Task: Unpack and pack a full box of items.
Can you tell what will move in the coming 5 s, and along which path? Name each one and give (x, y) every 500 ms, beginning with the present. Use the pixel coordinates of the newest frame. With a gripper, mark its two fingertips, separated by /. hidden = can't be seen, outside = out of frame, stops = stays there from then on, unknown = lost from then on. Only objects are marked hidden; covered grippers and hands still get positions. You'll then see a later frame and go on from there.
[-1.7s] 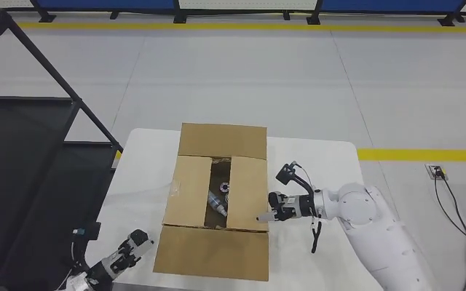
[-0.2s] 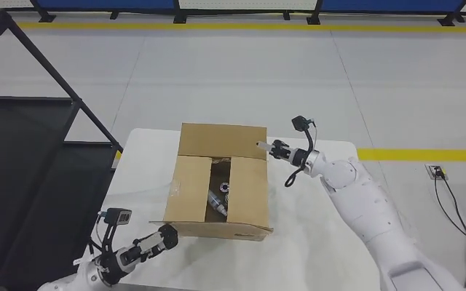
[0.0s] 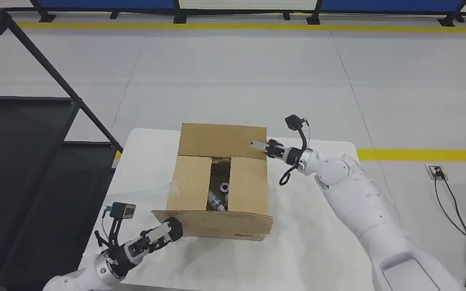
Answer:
cardboard box: (219, 184) (219, 189) (218, 195) stops
clear tape strip: (140, 195) (140, 195) (140, 195) (140, 195) (140, 195) (140, 195) (140, 195) (139, 194) (139, 194) (137, 189) (133, 177)
robot's left gripper: (180, 224)/(167, 225) (182, 214)/(176, 211) (187, 208)/(187, 202) (190, 203)/(194, 195) (193, 200)/(199, 191) (185, 191)/(188, 183) (138, 189)/(124, 175) (141, 209)/(125, 188) (153, 206)/(138, 182) (146, 191)/(122, 168) (121, 172)/(91, 154)
robot's right gripper: (252, 143)/(268, 146) (258, 141)/(266, 140) (250, 155)/(253, 149) (255, 170)/(257, 177) (251, 165)/(253, 180) (249, 175)/(251, 189) (252, 176)/(252, 190) (248, 177)/(250, 190) (247, 180)/(249, 194) stops

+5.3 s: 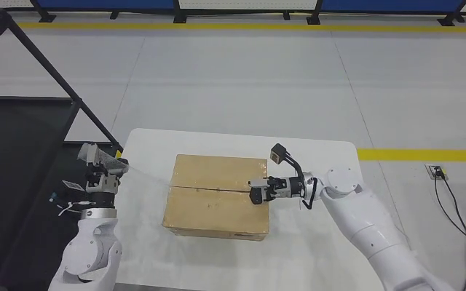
clear tape strip: (131, 170) (149, 165) (164, 161) (178, 163) (196, 167) (207, 169) (210, 171) stops
robot's left gripper: (121, 162)/(92, 145) (143, 156)/(120, 141) (173, 155)/(165, 142) (199, 156)/(206, 144) (217, 161)/(232, 152) (231, 165)/(252, 158) (243, 169)/(268, 164) (240, 163)/(262, 157) (236, 163)/(256, 154) (159, 152)/(147, 142) (114, 174)/(80, 162)
robot's right gripper: (250, 182)/(252, 196) (254, 182)/(254, 196) (261, 180)/(257, 193) (266, 179)/(262, 194) (289, 178)/(276, 191) (315, 183)/(295, 194) (323, 185)/(301, 197) (320, 184)/(299, 196) (317, 183)/(297, 194) (293, 175)/(284, 180) (249, 148)/(261, 154)

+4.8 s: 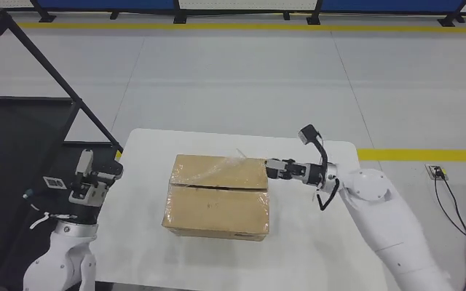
clear tape strip: (210, 170) (210, 170) (210, 170) (210, 172) (210, 170) (210, 170) (210, 170) (210, 170) (210, 170) (210, 170) (207, 180)
robot's left gripper: (116, 163)/(87, 151) (120, 183)/(88, 170) (127, 186)/(99, 173) (127, 189)/(99, 176) (132, 188)/(104, 175) (137, 188)/(112, 175) (135, 190)/(108, 178) (130, 192)/(101, 181) (127, 193)/(97, 182) (130, 193)/(101, 182) (136, 192)/(110, 180)
robot's right gripper: (266, 162)/(268, 167) (248, 145)/(261, 153) (233, 147)/(252, 152) (228, 150)/(240, 157) (238, 147)/(241, 159) (246, 158)/(242, 176) (232, 160)/(238, 174) (232, 148)/(237, 166) (231, 147)/(233, 161) (228, 158)/(228, 159) (223, 172)/(223, 172)

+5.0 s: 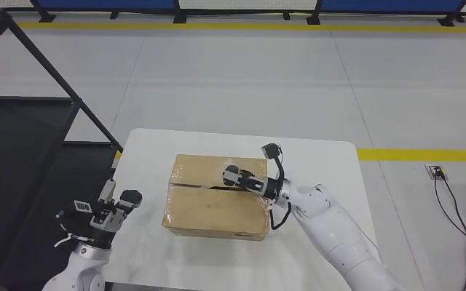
clear tape strip: (207, 180) (207, 180) (207, 181) (208, 181) (211, 178) (217, 174) (222, 171) (221, 169) (216, 167) (216, 172) (214, 174)
robot's left gripper: (136, 192)/(110, 180) (164, 184)/(149, 170) (185, 178)/(177, 157) (187, 181)/(179, 160) (188, 182)/(181, 160) (190, 181)/(183, 159) (191, 180)/(185, 159) (192, 180)/(186, 159) (189, 180)/(181, 159) (191, 181)/(184, 161) (194, 183)/(186, 163)
robot's right gripper: (223, 172)/(223, 172) (223, 172)/(223, 172) (224, 175)/(224, 175) (225, 180)/(228, 173) (237, 176)/(235, 169) (256, 162)/(245, 160) (275, 150)/(255, 153) (281, 138)/(260, 141) (251, 129)/(249, 137) (247, 145)/(243, 149) (236, 138)/(247, 139)

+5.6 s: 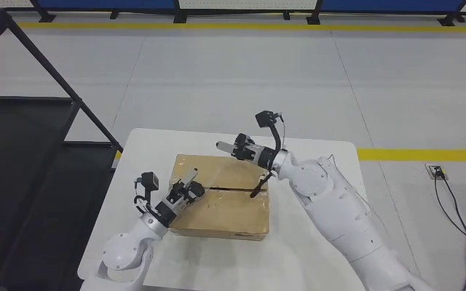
robot's left gripper: (199, 186)/(195, 169) (175, 175)/(158, 158) (164, 180)/(146, 163) (169, 185)/(152, 168) (167, 187)/(149, 171) (165, 189)/(146, 173) (166, 190)/(147, 174) (174, 184)/(159, 169) (175, 184)/(161, 169) (185, 186)/(176, 171) (176, 187)/(163, 172)
robot's right gripper: (217, 144)/(238, 140) (225, 139)/(243, 142) (247, 129)/(268, 134) (244, 139)/(266, 143) (246, 147)/(257, 147) (247, 144)/(247, 144) (248, 142)/(248, 142) (249, 149)/(249, 149) (250, 150)/(250, 150) (261, 155)/(261, 155) (254, 161)/(254, 161)

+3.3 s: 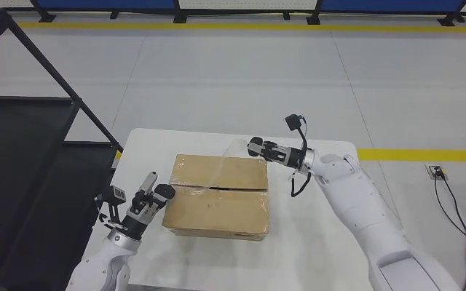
clear tape strip: (216, 171) (217, 172) (217, 174) (217, 175) (218, 177) (218, 178) (218, 180) (219, 181) (219, 183) stops
robot's left gripper: (170, 188)/(153, 173) (175, 183)/(161, 169) (185, 184)/(177, 170) (180, 187)/(168, 172) (177, 187)/(165, 173) (177, 188)/(164, 173) (179, 189)/(167, 174) (180, 189)/(169, 174) (183, 187)/(172, 172) stops
robot's right gripper: (247, 144)/(247, 144) (250, 150)/(250, 150) (261, 155)/(261, 155) (260, 155)/(260, 155) (258, 172)/(258, 172) (264, 177)/(264, 176) (252, 178)/(252, 177) (268, 175)/(268, 175) (268, 175)/(268, 175) (276, 168)/(277, 168) (281, 172)/(281, 171)

